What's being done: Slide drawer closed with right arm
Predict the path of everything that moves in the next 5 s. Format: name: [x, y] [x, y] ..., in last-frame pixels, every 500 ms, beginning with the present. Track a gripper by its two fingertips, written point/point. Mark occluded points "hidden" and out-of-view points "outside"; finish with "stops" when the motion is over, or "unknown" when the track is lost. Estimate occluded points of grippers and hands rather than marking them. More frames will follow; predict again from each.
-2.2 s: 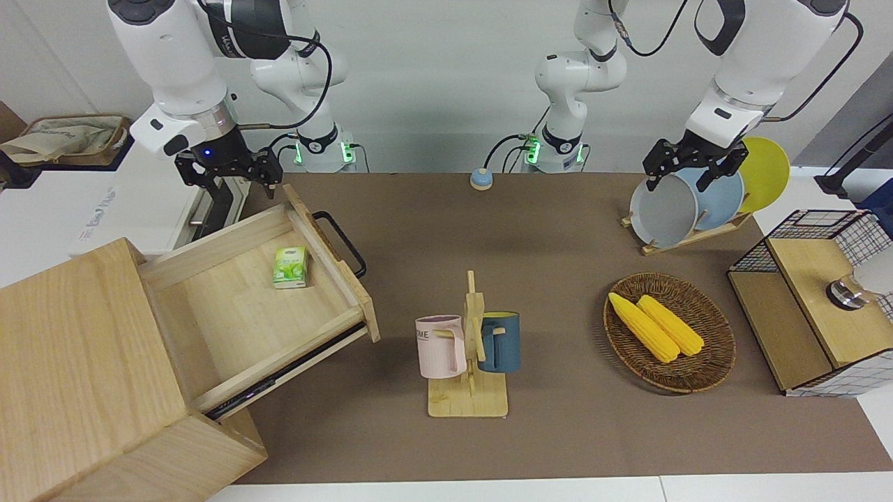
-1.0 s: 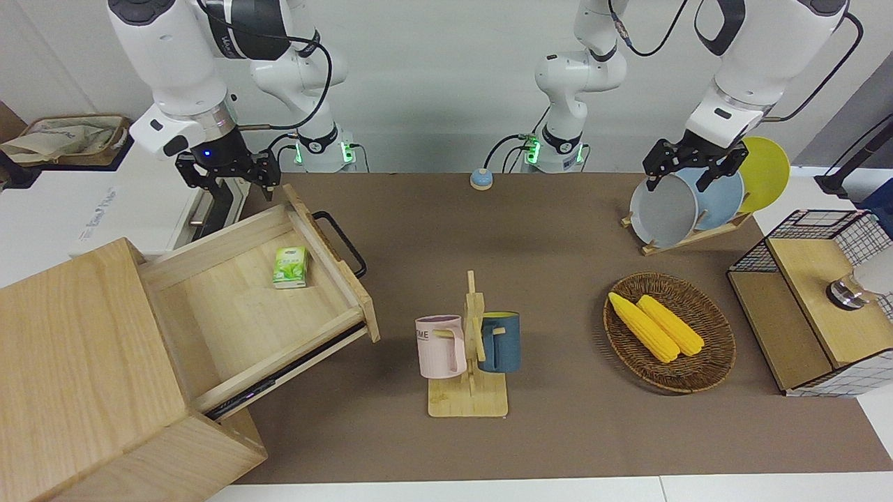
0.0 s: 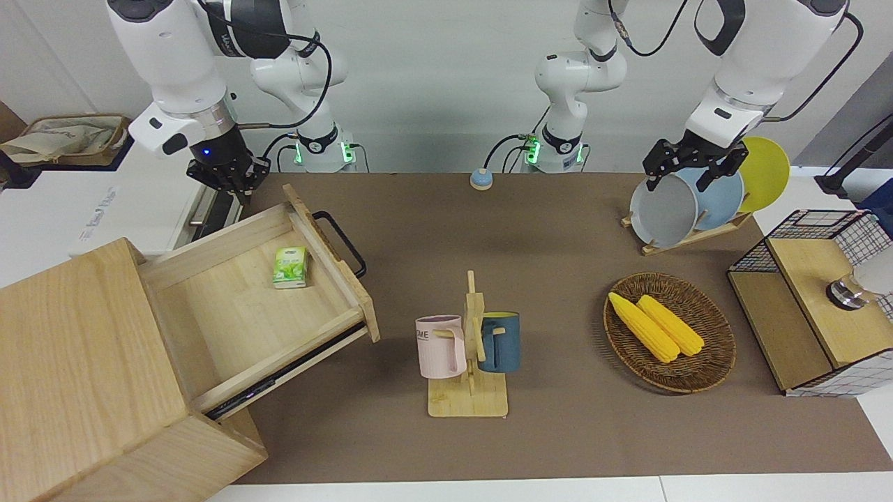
robot's right gripper: [246, 200]/[247, 200] [243, 190]/[243, 190] [248, 175]/[248, 175] [289, 165]/[289, 165] [329, 158]/[329, 158] [367, 155]/[367, 155] [386, 184]/[386, 184] [384, 210]/[385, 210] [378, 230]/[378, 230] [372, 242]/[372, 242] [367, 251]/[367, 252]

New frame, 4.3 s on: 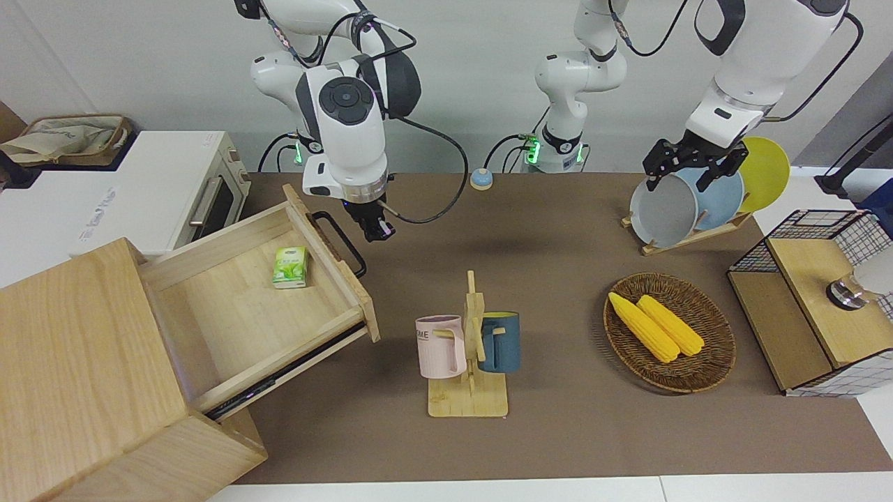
wooden drawer with black handle: [253, 303] [244, 308] [235, 313] [204, 330] [155, 357] [123, 373] [108, 381] stops
small green box: [290, 268] [281, 272] [272, 277] [239, 291] [188, 318] [156, 332] hidden hidden hidden hidden hidden
robot's right gripper: [371, 237]/[371, 237] [373, 247]/[373, 247] [353, 256]/[353, 256] [312, 267]/[313, 268] [266, 280]/[266, 280] [233, 287]/[233, 287] [216, 291]/[216, 291] [216, 294]/[217, 294] [216, 294]/[217, 294] [217, 293]/[217, 294] [263, 278]/[263, 278]

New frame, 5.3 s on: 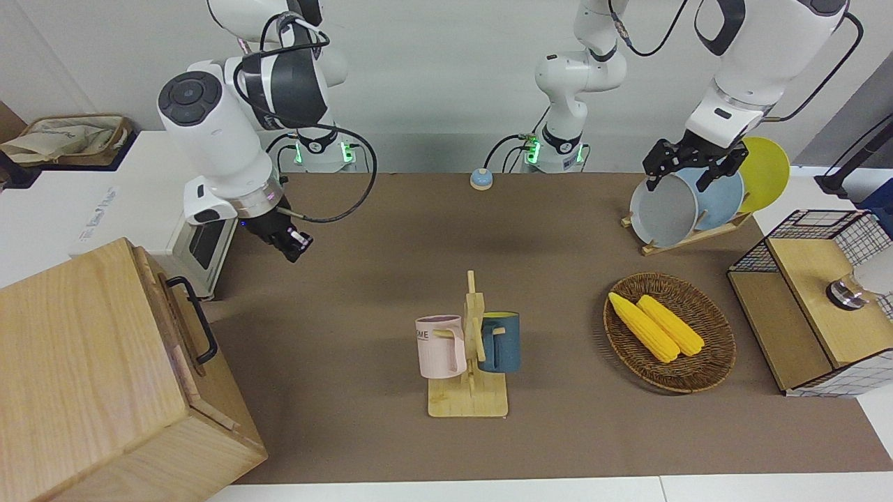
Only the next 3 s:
robot's right gripper: [294, 256]/[295, 256] [288, 219]/[288, 219] [262, 209]/[263, 209] [251, 208]/[254, 207] [236, 206]/[260, 203] [210, 199]/[261, 197] [215, 197]/[267, 194]

